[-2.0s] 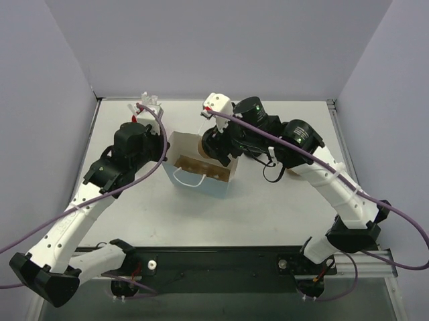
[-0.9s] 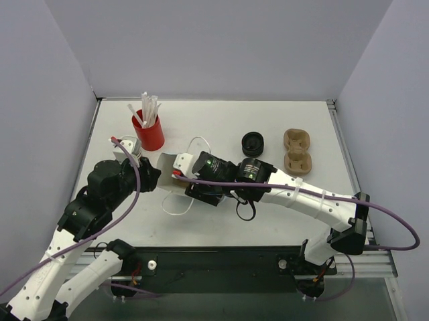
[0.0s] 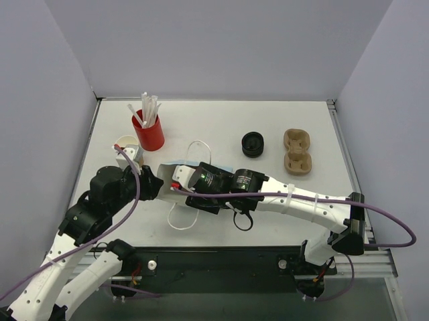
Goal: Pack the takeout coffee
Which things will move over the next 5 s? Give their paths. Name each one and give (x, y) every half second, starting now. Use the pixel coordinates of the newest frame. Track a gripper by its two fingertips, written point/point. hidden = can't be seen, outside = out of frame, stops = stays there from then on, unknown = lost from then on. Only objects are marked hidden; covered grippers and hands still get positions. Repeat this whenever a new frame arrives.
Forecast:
light blue paper bag: (196, 182) (196, 180) (198, 173) (198, 173) (198, 173) (198, 173) (198, 172) (198, 171) stops
robot's left gripper: (152, 179)/(163, 181) (162, 181)/(162, 181) (166, 179)/(166, 179) (166, 181)/(166, 181) (167, 182)/(167, 182) (167, 182)/(167, 182) stops
robot's right gripper: (209, 199)/(216, 181) (208, 194)/(215, 176) (211, 179)/(217, 161) (210, 181)/(210, 163) (213, 174)/(213, 158) (213, 174)/(213, 157) (211, 172)/(213, 155) (210, 171)/(213, 155) (209, 170)/(212, 154) stops

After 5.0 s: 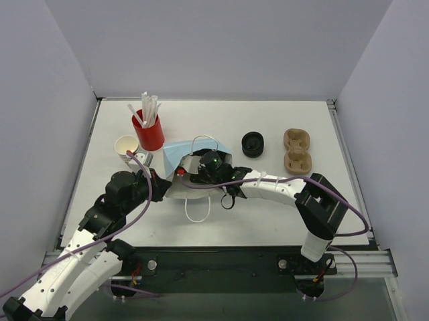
light blue paper bag: (197, 169) (197, 167) (199, 167) (204, 168) stops
brown cardboard cup carrier: hidden hidden hidden (202, 165) (205, 169) (207, 172) (209, 174) stops
robot's left gripper: (170, 183)/(170, 183) (171, 182)/(171, 182) (172, 180)/(172, 180) (172, 176)/(172, 176) stops
robot's right gripper: (207, 168)/(212, 153) (206, 166)/(211, 151) (208, 168)/(214, 150) (215, 169)/(221, 153) (219, 175)/(226, 156) (219, 177)/(226, 158) (219, 177)/(225, 159) (217, 179)/(224, 159) (214, 181)/(220, 161) (213, 183)/(220, 162) (213, 179)/(219, 161)

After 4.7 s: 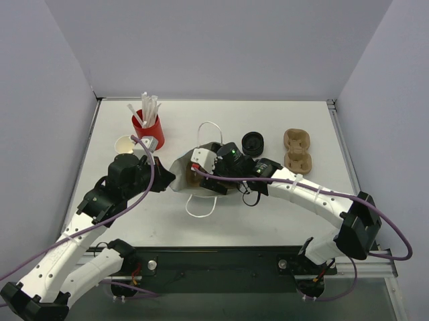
light blue paper bag: (204, 169) (205, 168) (205, 168) (206, 167) (208, 164) stops
white wrapped straw: (140, 121) (140, 121) (140, 121) (140, 121) hidden hidden (140, 121) (140, 121) (139, 120) (138, 112) (151, 105)
robot's left gripper: (174, 176)/(174, 176) (174, 174)/(174, 174) (174, 172)/(174, 172) (176, 166)/(176, 166) (173, 150)/(180, 150) (143, 115)/(157, 112) (123, 114)/(142, 107) (123, 115)/(137, 110) (132, 110)/(133, 109) (128, 95)/(129, 95) (127, 75)/(129, 75)
robot's right gripper: (213, 182)/(220, 161) (214, 178)/(218, 164) (213, 173)/(217, 162) (213, 170)/(217, 160) (209, 150)/(218, 138) (232, 154)/(255, 134) (247, 171)/(270, 153) (239, 168)/(261, 149) (238, 167)/(261, 148) (245, 168)/(268, 148) (253, 171)/(275, 151)

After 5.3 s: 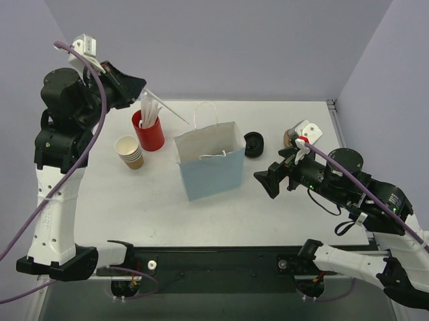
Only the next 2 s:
white wrapped straw: (166, 107) (184, 145) (192, 167) stops
robot's left gripper: (142, 81)/(143, 80) (168, 118)/(173, 117) (165, 117)/(185, 118) (165, 146)/(183, 151) (162, 147)/(179, 152)
robot's right gripper: (254, 173)/(276, 153) (258, 167)/(283, 150) (258, 158)/(286, 150) (252, 157)/(280, 157) (253, 156)/(280, 158)

